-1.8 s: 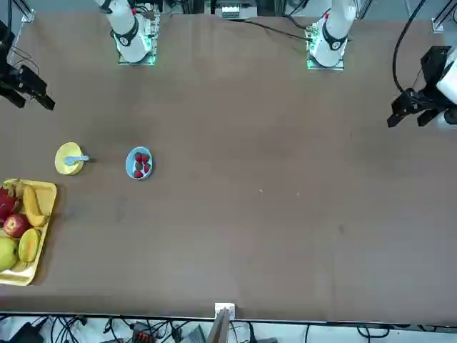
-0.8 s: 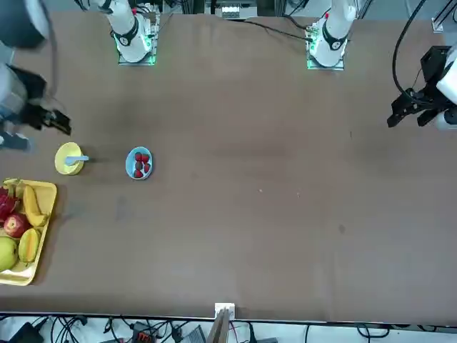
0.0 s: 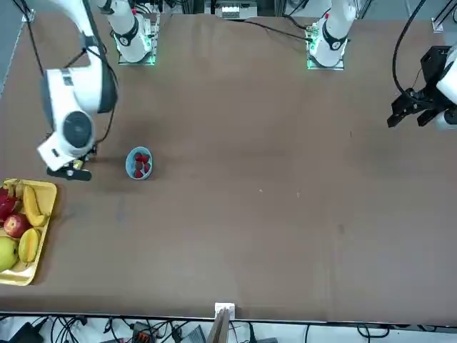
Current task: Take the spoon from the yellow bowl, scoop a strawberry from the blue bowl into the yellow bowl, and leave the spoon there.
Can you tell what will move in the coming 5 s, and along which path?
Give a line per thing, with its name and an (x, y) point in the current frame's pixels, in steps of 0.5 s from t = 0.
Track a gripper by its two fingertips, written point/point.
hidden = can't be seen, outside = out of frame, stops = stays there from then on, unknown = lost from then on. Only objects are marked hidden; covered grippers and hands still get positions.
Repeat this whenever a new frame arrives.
left gripper: (84, 154)/(67, 152) (71, 151)/(69, 144) (76, 154)/(74, 148) (78, 156)/(77, 151) (76, 156)/(75, 151) (73, 157)/(73, 152) (71, 158)/(71, 152) (69, 158)/(69, 153) stops

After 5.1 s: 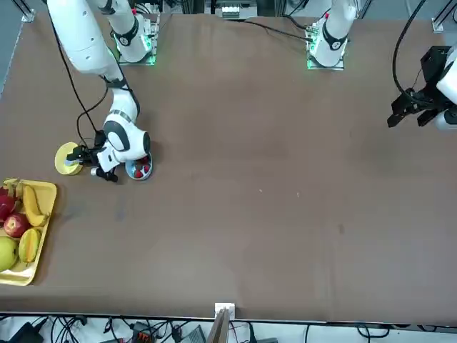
light blue spoon: (75, 159) (75, 159) (75, 159) (74, 159) (70, 159) (61, 161) hidden hidden (134, 164) stops
left gripper: (67, 160)/(67, 155) (67, 160)/(66, 155) (67, 160)/(67, 155) (68, 159)/(68, 156) (64, 160)/(64, 157) (56, 162)/(56, 159) (79, 158)/(79, 155) (105, 156)/(104, 153) (127, 160)/(128, 158) stops

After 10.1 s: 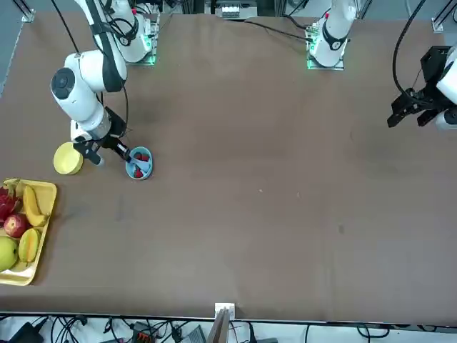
left gripper: (129, 161)/(131, 158) (130, 161)/(132, 158) (128, 159)/(131, 157) (131, 159)/(134, 157) (134, 159)/(137, 157) (138, 159)/(141, 157) (142, 160)/(145, 158) (145, 160)/(148, 158) stops

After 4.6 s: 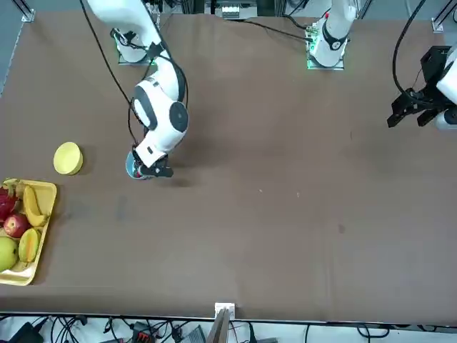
light blue spoon: hidden hidden (149, 161) (148, 162) (147, 162) (146, 162) (144, 160) (141, 158) (129, 156) (113, 154) (92, 152)
red strawberry: hidden hidden (144, 163) (143, 163) (140, 164) (137, 164) (134, 162) (132, 159) (120, 156) (104, 152) (84, 149)
left gripper: (146, 161)/(146, 158) (148, 161)/(148, 158) (150, 161)/(149, 158) (150, 162)/(149, 158) (149, 163)/(148, 159) (147, 163)/(147, 160) (146, 162)/(145, 158) (145, 160)/(144, 156) (132, 158)/(131, 154) (115, 156)/(114, 152) (93, 154)/(93, 151)

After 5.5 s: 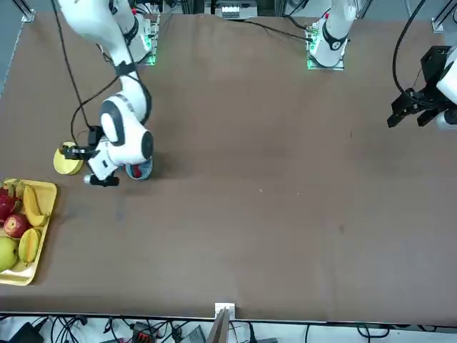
light blue spoon: (71, 151) (63, 149) (64, 151) (65, 155) (65, 158) (66, 158) (67, 156) (68, 159) (66, 164) (66, 168) (71, 169)
red strawberry: (64, 149) (56, 146) (59, 148) (60, 151) (66, 153) (73, 153) stops
left gripper: (69, 154)/(69, 150) (62, 152)/(63, 148) (64, 156)/(66, 152) (66, 160)/(68, 157) (67, 164)/(70, 162) (69, 165)/(71, 163) (69, 164)/(71, 161) (68, 167)/(70, 164) (66, 172)/(68, 169) (67, 175)/(68, 172) (70, 175)/(71, 172)

